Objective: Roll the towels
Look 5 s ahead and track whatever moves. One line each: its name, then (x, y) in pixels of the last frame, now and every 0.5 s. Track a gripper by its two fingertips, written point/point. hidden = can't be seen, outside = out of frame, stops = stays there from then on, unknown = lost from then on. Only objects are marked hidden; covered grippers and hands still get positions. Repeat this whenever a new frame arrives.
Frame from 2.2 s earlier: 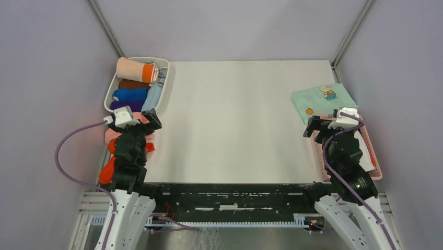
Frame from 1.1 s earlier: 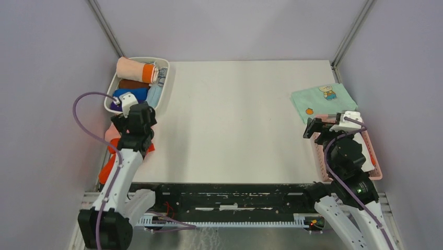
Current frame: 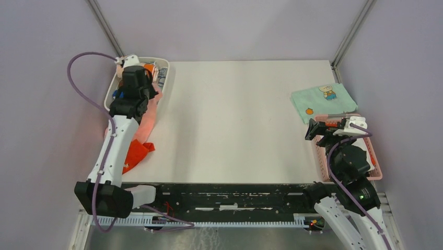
pink panda towel: (141, 117) (207, 106) (237, 119) (238, 119) (237, 119) (236, 120) (234, 121) (233, 122) (234, 121) (237, 118) (238, 119)
robot's left gripper: (150, 88)/(150, 88) (221, 69)/(226, 70) (220, 117)/(235, 119) (203, 138)/(215, 138) (203, 143)/(210, 143) (204, 144)/(204, 144) (194, 148)/(194, 148) (192, 148)/(192, 148) (189, 147)/(189, 147) (179, 110)/(179, 110) (162, 106)/(162, 106)
robot's right gripper: (311, 118)/(335, 120) (308, 117)/(332, 119) (292, 118)/(314, 118) (279, 122)/(299, 122) (276, 124)/(296, 124) (273, 127)/(292, 127) (271, 128)/(284, 128) (276, 128)/(283, 129) (277, 127)/(277, 127) (291, 106)/(291, 106) (307, 105)/(307, 105)

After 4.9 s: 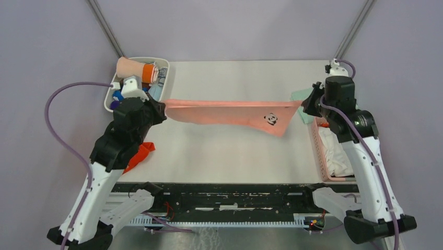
pink panda towel: (239, 115) (236, 136) (233, 128) (233, 130) (233, 132) (233, 133) (232, 136) (232, 136) (231, 137) (232, 140) (232, 141)
robot's left gripper: (163, 104)/(163, 104) (174, 118)/(174, 118) (181, 112)/(181, 112) (179, 124)/(179, 124) (180, 143)/(180, 143) (180, 142)/(180, 142) (179, 145)/(179, 145) (181, 150)/(181, 150) (179, 144)/(179, 144) (181, 160)/(182, 159) (175, 143)/(183, 137)
robot's right gripper: (305, 102)/(305, 102) (298, 108)/(298, 108) (284, 105)/(284, 105) (287, 120)/(287, 120) (285, 139)/(285, 139) (284, 139)/(284, 139) (285, 138)/(285, 138) (285, 140)/(285, 140) (285, 139)/(285, 139) (286, 139)/(286, 139) (286, 123)/(292, 125)

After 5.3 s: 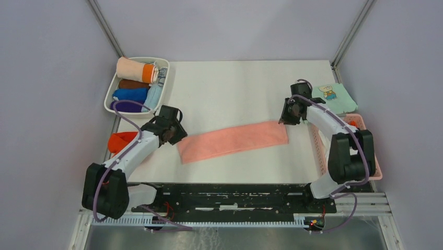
pink panda towel: (233, 141) (232, 140) (231, 138) (232, 138) (232, 138) (252, 136) (252, 135) (245, 136) (240, 136) stops
robot's left gripper: (181, 138)/(185, 135) (180, 138)/(182, 137) (178, 138)/(186, 133) (177, 139)/(185, 134) (176, 139)/(186, 134) (176, 138)/(187, 132) (188, 143)/(198, 137) (203, 143)/(209, 139) (208, 143)/(212, 141) stops
robot's right gripper: (280, 121)/(284, 122) (282, 126)/(284, 127) (284, 121)/(290, 123) (282, 129)/(289, 131) (282, 132)/(285, 132) (301, 130)/(301, 130) (288, 114)/(288, 114) (249, 125)/(249, 125) (231, 128)/(231, 128) (221, 132)/(221, 132) (215, 135)/(215, 135)

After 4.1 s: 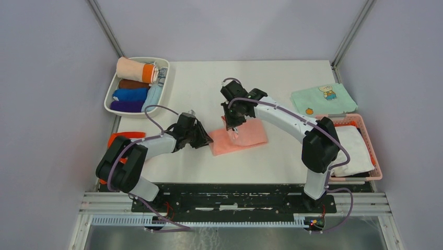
pink panda towel: (239, 137) (238, 137) (237, 138) (236, 138) (236, 138) (235, 138) (235, 138) (234, 136) (234, 135) (228, 135) (222, 135)
robot's left gripper: (209, 143)/(212, 141) (209, 143)/(212, 141) (210, 143)/(213, 141) (208, 143)/(212, 141) (194, 147)/(201, 144) (214, 135)/(218, 134) (206, 147)/(211, 145) (211, 129)/(218, 126) (210, 131)/(215, 128) (206, 107)/(217, 103) (202, 112)/(217, 112)
robot's right gripper: (228, 128)/(228, 128) (220, 134)/(220, 134) (214, 136)/(214, 136) (212, 139)/(214, 138) (225, 134)/(231, 133) (248, 135)/(253, 135) (253, 139)/(257, 140) (247, 114)/(250, 116) (252, 122)/(255, 124) (238, 141)/(242, 143) (243, 133)/(248, 133)

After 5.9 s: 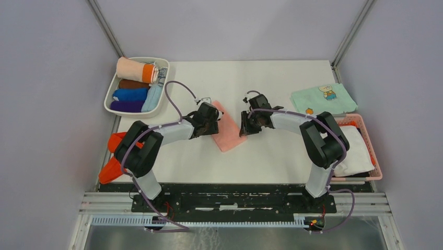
robot's left gripper: (208, 130)/(217, 129) (213, 131)/(227, 134) (226, 136)/(235, 143) (226, 142)/(233, 148) (231, 144)/(233, 146) (233, 143)/(234, 143) (235, 143)/(236, 143) (231, 143)/(238, 148) (233, 140)/(241, 148) (234, 141)/(240, 146) (237, 143)/(239, 146)
robot's right gripper: (241, 134)/(244, 133) (244, 125)/(251, 124) (256, 131)/(263, 132) (255, 130)/(262, 131) (254, 131)/(261, 132) (246, 131)/(254, 134) (242, 130)/(247, 134) (246, 134)/(246, 134) stops

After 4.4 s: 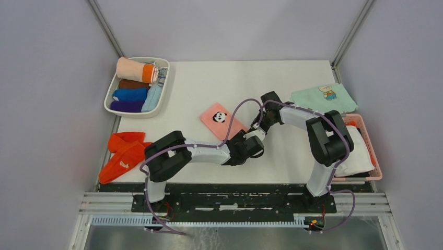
robot's left gripper: (233, 141)/(239, 146) (237, 143)/(241, 146) (238, 144)/(238, 144) (238, 138)/(238, 138) (236, 136)/(236, 136) (237, 136)/(237, 136) (237, 136)/(237, 136) (237, 136)/(237, 136) (232, 138)/(234, 137) (218, 143)/(227, 142) (240, 139)/(249, 144)
robot's right gripper: (247, 134)/(247, 134) (247, 134)/(247, 134) (248, 134)/(248, 134) (249, 122)/(254, 127) (246, 125)/(251, 129) (241, 125)/(246, 129) (240, 122)/(244, 127) (242, 123)/(244, 125) (245, 127)/(245, 127) (248, 127)/(249, 128) (250, 128)/(250, 129)

